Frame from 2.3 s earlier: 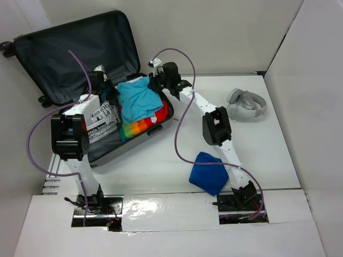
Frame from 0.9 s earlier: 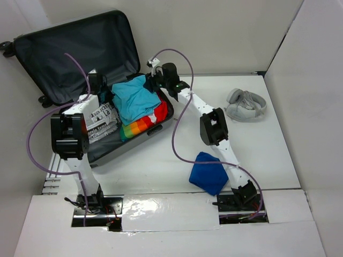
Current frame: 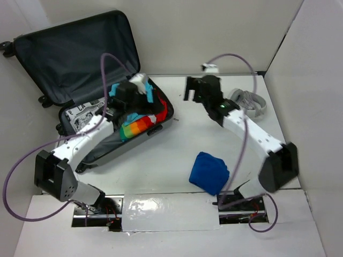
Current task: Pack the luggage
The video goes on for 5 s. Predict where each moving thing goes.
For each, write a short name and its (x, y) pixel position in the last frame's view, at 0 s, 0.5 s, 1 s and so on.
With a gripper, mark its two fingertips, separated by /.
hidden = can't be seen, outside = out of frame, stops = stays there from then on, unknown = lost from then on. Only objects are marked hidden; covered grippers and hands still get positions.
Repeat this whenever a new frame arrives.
folded dark blue cloth: (209, 173) (210, 173) (210, 173) (206, 164) (167, 118) (117, 112) (104, 123) (105, 135) (107, 145) (109, 149) (109, 149)
robot's left gripper: (149, 106)/(163, 107) (184, 163)/(196, 170) (199, 168)/(207, 172) (199, 164)/(199, 164) (164, 115)/(164, 115) (109, 102)/(109, 102) (101, 119)/(101, 119) (94, 121)/(94, 121) (110, 149)/(110, 148) (112, 154)/(118, 137) (104, 147)/(111, 130)
robot's right gripper: (186, 91)/(205, 91) (236, 111)/(253, 123) (228, 118)/(246, 128) (232, 120)/(249, 130) (231, 121)/(248, 131) (230, 122)/(247, 131) (227, 122)/(244, 132) (225, 122)/(242, 130) (220, 125)/(238, 133) (219, 126)/(237, 133) (217, 125)/(235, 132)

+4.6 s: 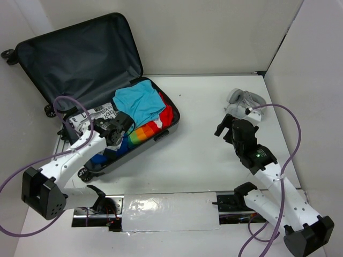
light grey headphones: (246, 105) (246, 105) (246, 105) (246, 105) (246, 105) (245, 105) (243, 102) (202, 75) (131, 111) (114, 128) (111, 133)
robot's left gripper: (112, 152)/(118, 134) (99, 149)/(106, 131) (102, 161)/(110, 145) (102, 136)/(111, 120) (104, 132)/(118, 120) (107, 134)/(123, 124) (105, 136)/(121, 126) (99, 141)/(114, 128) (86, 148)/(98, 132) (82, 151)/(93, 134) (83, 147)/(95, 130)
robot's right gripper: (219, 126)/(236, 133) (217, 125)/(234, 132) (214, 127)/(231, 133) (217, 111)/(235, 118) (263, 103)/(275, 117) (251, 106)/(260, 120) (252, 114)/(252, 115) (215, 73)/(217, 74) (134, 100)/(137, 98) (120, 121)/(132, 110) (120, 117)/(132, 107)

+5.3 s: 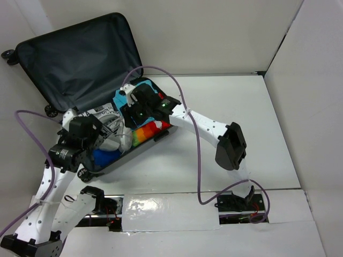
silver hard-shell suitcase: (99, 95) (99, 95) (99, 95) (99, 95) (100, 95) (104, 97) (125, 106) (149, 115) (156, 118) (156, 116) (156, 103)
turquoise shirt: (139, 104) (139, 104) (139, 104) (139, 104) (139, 104) (143, 105) (164, 112) (188, 125) (194, 128) (191, 122) (184, 104)
folded dark blue cloth: (109, 150) (109, 150) (109, 150) (109, 150) (109, 150) (113, 151) (137, 163) (154, 173) (155, 174) (155, 167) (153, 148)
light grey headphones: (111, 133) (113, 133) (112, 133) (112, 133) (112, 133) (115, 135) (140, 145) (159, 156) (161, 157) (160, 150) (157, 131)
robot's left gripper: (96, 142)/(109, 129) (113, 136)/(115, 135) (84, 108)/(100, 95) (35, 104)/(48, 89) (25, 82)/(42, 72) (38, 81)/(38, 80) (59, 90)/(60, 89) (87, 104)/(88, 104) (90, 107)/(91, 106) (94, 94)/(94, 94) (107, 76)/(108, 76)
robot's right gripper: (125, 125)/(132, 119) (142, 132)/(148, 128) (142, 117)/(151, 111) (167, 104)/(182, 99) (180, 98)/(196, 94) (179, 99)/(195, 95) (184, 107)/(199, 104) (216, 110)/(233, 118) (228, 142)/(237, 146) (230, 136)/(231, 137) (219, 107)/(222, 109)

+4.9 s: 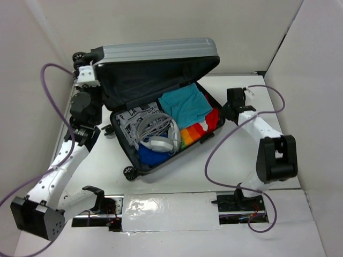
silver hard-shell suitcase: (155, 103) (158, 103) (160, 104) (163, 104) (164, 104) (164, 104) (164, 104) (160, 104) (154, 105) stops
turquoise shirt: (185, 105) (180, 98) hidden hidden hidden hidden hidden hidden hidden hidden hidden
folded dark blue cloth: (154, 150) (151, 142) (149, 140) (147, 139) (147, 139) (147, 139) (147, 139) (147, 139) hidden hidden hidden
light grey headphones: (158, 133) (154, 125) hidden hidden hidden hidden hidden hidden hidden hidden hidden
robot's left gripper: (101, 78)/(101, 78) (118, 104)/(119, 104) (121, 118)/(122, 118) (149, 138)/(163, 151) (136, 133)/(154, 137) (91, 142)/(104, 127) (91, 150)/(102, 135) (96, 152)/(107, 140) (96, 153)/(106, 141) (91, 154)/(102, 139) (90, 156)/(99, 141)
robot's right gripper: (221, 112)/(224, 114) (215, 101)/(217, 103) (213, 100)/(215, 102) (210, 100)/(212, 102) (209, 99)/(219, 107) (232, 81)/(246, 91) (227, 71)/(239, 77) (206, 83)/(217, 84) (210, 87)/(224, 86) (211, 96)/(226, 98) (213, 79)/(226, 82)

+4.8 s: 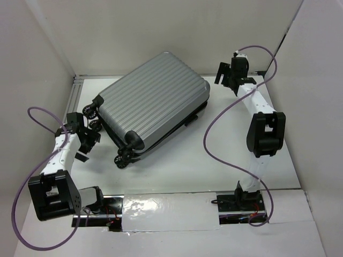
silver hard-shell suitcase: (152, 107) (152, 107) (155, 105) (160, 105) (161, 106) (161, 106) (161, 107) (158, 114) (163, 123) (149, 131) (149, 131)
turquoise shirt: hidden hidden hidden hidden hidden hidden hidden hidden (187, 147) (156, 165) (156, 165)
robot's left gripper: (88, 157)/(97, 142) (94, 151)/(103, 138) (95, 131)/(107, 121) (102, 96)/(114, 88) (52, 92)/(63, 79) (73, 146)/(82, 129) (103, 160)/(115, 146) (107, 149)/(120, 138) (105, 135)/(118, 125) (104, 120)/(117, 109) (87, 114)/(99, 101)
robot's right gripper: (217, 80)/(232, 84) (203, 88)/(215, 89) (211, 106)/(223, 107) (208, 120)/(223, 121) (221, 107)/(236, 115) (225, 78)/(239, 85) (205, 85)/(218, 88) (200, 103)/(212, 101) (195, 119)/(209, 114) (182, 142)/(195, 134) (207, 111)/(222, 115)

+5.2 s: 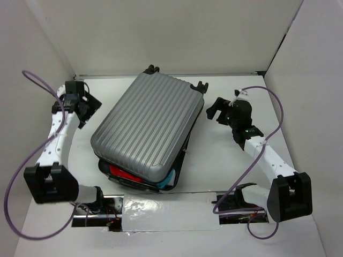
silver hard-shell suitcase: (148, 131) (149, 131) (150, 131) (143, 130) (147, 128) (162, 122) (165, 124) (166, 126) (167, 128) (165, 131) (165, 131)
turquoise shirt: (156, 165) (156, 165) (156, 165) (156, 164) (157, 163) (164, 156) (164, 157) (163, 157) hidden hidden hidden
robot's left gripper: (86, 121)/(98, 107) (89, 139)/(99, 127) (83, 135)/(90, 125) (102, 124)/(111, 117) (116, 106)/(125, 102) (142, 91)/(152, 88) (145, 82)/(158, 79) (91, 68)/(107, 58) (100, 141)/(111, 129) (89, 152)/(103, 138) (95, 159)/(95, 159)
robot's right gripper: (207, 110)/(222, 114) (202, 113)/(216, 117) (204, 115)/(218, 122) (192, 105)/(206, 109) (195, 105)/(209, 110) (215, 110)/(228, 119) (224, 117)/(238, 128) (229, 113)/(243, 125) (230, 93)/(246, 103) (223, 85)/(239, 94) (223, 85)/(240, 93)

